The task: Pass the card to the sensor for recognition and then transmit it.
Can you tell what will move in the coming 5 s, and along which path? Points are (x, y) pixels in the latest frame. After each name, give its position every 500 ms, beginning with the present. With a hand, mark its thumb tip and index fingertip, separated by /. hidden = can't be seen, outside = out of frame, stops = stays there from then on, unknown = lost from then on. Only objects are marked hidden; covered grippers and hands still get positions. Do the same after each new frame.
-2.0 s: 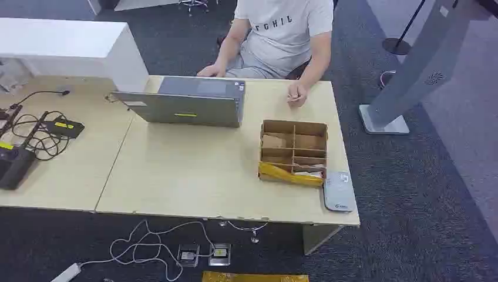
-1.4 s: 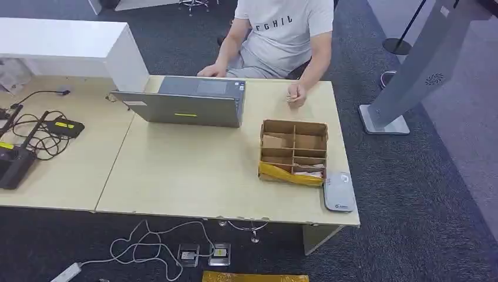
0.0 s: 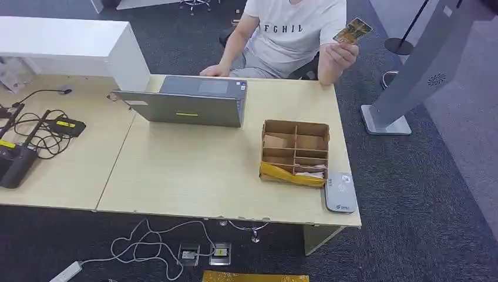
yellow patterned card: (352, 32) (351, 34) (353, 44) (361, 63) (387, 93) (400, 93) (404, 97) (422, 100) (441, 103) (418, 129) (391, 153)
human hand on the right: (344, 40)/(342, 45) (344, 39)/(342, 43) (349, 44)/(347, 49) (362, 61)/(357, 66) (391, 87)/(387, 95) (402, 85)/(399, 94) (392, 86)/(388, 96) (338, 72)/(336, 81) (285, 57)/(284, 65) (266, 62)/(264, 69) (260, 68)/(258, 73)
robot hand: outside outside outside (416, 89)/(416, 56) (414, 88)/(417, 56) (423, 88)/(427, 48) (424, 92)/(428, 54) (431, 99)/(433, 73) (438, 105)/(439, 92) (414, 132)/(414, 121) (388, 155)/(388, 143)

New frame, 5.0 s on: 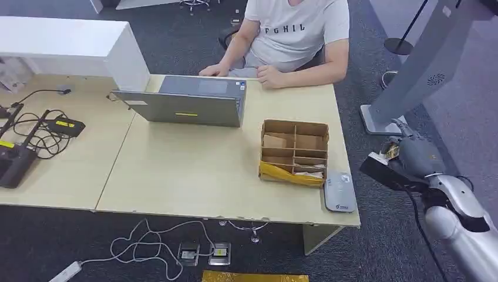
yellow patterned card: (391, 153) (374, 162) (363, 174) (358, 181) (352, 187) (351, 188) (353, 174) (372, 118) (360, 107) (345, 111) (334, 105)
human hand on the right: (260, 68)/(258, 73) (260, 67)/(258, 72) (259, 66)/(257, 72) (259, 66)/(257, 72) (259, 66)/(257, 72) (259, 66)/(257, 72) (262, 66)/(259, 72) (276, 62)/(272, 69) (315, 64)/(331, 72) (313, 93)/(328, 104) (311, 90)/(321, 99)
robot hand: (388, 155)/(388, 143) (372, 164)/(373, 151) (360, 175)/(360, 164) (356, 181)/(354, 171) (349, 189)/(348, 179) (349, 190)/(347, 180) (351, 176)/(350, 166) (368, 121)/(366, 109) (356, 110)/(352, 98) (342, 115)/(338, 102) (337, 120)/(335, 101)

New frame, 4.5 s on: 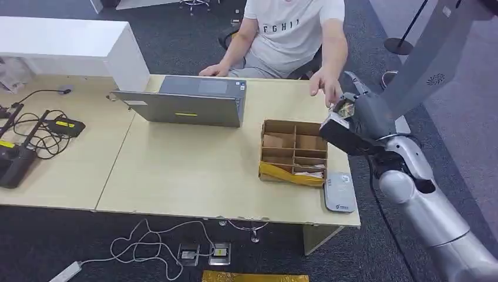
yellow patterned card: (345, 111) (334, 105) (322, 99) (291, 75) (276, 98) (273, 92) (272, 88) stops
human hand on the right: (313, 93)/(328, 104) (311, 90)/(321, 99) (309, 87)/(315, 94) (291, 71)/(293, 79) (274, 96)/(276, 101) (274, 90)/(275, 96) (272, 87)/(273, 93) (270, 85)/(272, 90) stops
robot hand: (342, 115)/(338, 102) (337, 120)/(335, 101) (332, 126)/(332, 100) (333, 130)/(338, 92) (337, 133)/(342, 97) (343, 159)/(351, 121) (337, 170)/(346, 130) (332, 173)/(342, 133) (326, 174)/(337, 136) (321, 175)/(332, 139) (316, 176)/(326, 141)

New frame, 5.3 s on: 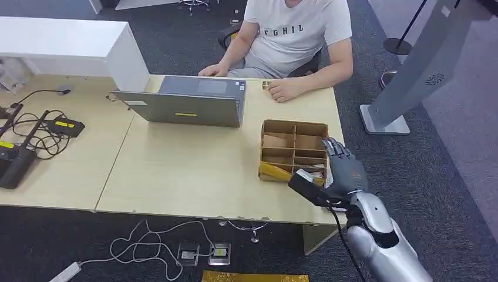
robot hand: (313, 176)/(322, 140) (311, 178)/(321, 142) (309, 179)/(319, 144) (306, 181)/(316, 145) (303, 182)/(313, 147) (303, 183)/(312, 147) (302, 183)/(310, 147) (302, 182)/(311, 147) (303, 181)/(312, 146) (306, 177)/(316, 141) (323, 159)/(335, 118)

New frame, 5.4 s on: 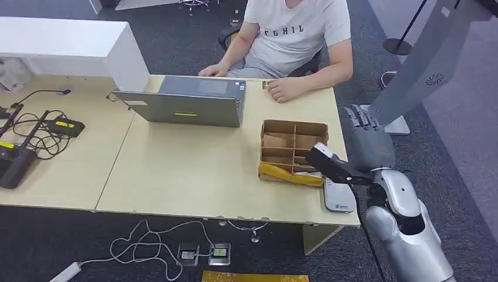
robot hand: (331, 152)/(345, 107) (326, 154)/(340, 111) (317, 165)/(329, 124) (312, 172)/(323, 133) (309, 176)/(320, 141) (307, 177)/(317, 144) (306, 178)/(315, 145) (312, 172)/(316, 155) (314, 169)/(315, 159) stops

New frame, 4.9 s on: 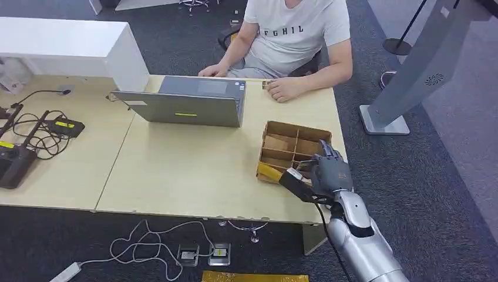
thin tan card: (308, 163) (309, 165) (309, 167) (309, 167) (309, 164) (310, 160) (310, 158) (320, 139) (341, 97) (341, 88) (337, 89)
human hand on the right: (267, 84)/(268, 89) (267, 84)/(268, 89) (267, 84)/(268, 89) (267, 84)/(269, 89) (268, 84)/(269, 89) (268, 84)/(269, 89) (267, 84)/(268, 89) (267, 84)/(269, 89) (280, 78)/(281, 85) (307, 71)/(312, 82) (321, 74)/(331, 87)
robot hand: (314, 167)/(313, 159) (310, 171)/(311, 157) (306, 172)/(315, 138) (306, 173)/(314, 140) (309, 169)/(313, 147) (313, 163)/(311, 156) (314, 160)/(312, 153) (324, 141)/(323, 133) (346, 99)/(345, 90) (346, 90)/(344, 81) (342, 91)/(339, 82)

